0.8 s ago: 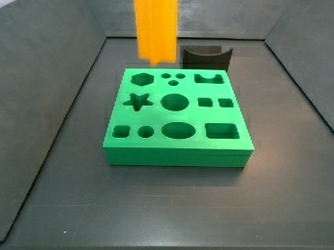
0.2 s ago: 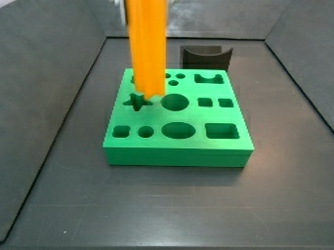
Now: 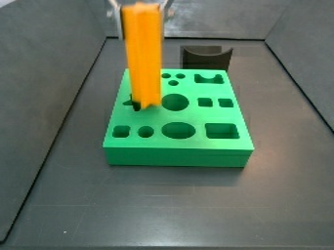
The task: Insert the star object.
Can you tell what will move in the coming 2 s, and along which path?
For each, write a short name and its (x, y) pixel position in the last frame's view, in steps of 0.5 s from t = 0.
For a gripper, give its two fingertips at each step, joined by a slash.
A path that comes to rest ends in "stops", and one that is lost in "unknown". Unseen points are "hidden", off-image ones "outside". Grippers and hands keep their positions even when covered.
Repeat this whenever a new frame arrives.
orange star peg: (144, 56) (137, 61) (126, 59) (126, 66) (125, 72)
green shape-sorting board: (177, 116) (177, 116) (177, 116) (174, 116) (170, 115)
robot gripper: (123, 40)/(162, 39) (115, 45)/(154, 43) (104, 46)/(144, 43) (104, 53)/(142, 49) (103, 59)/(141, 56)

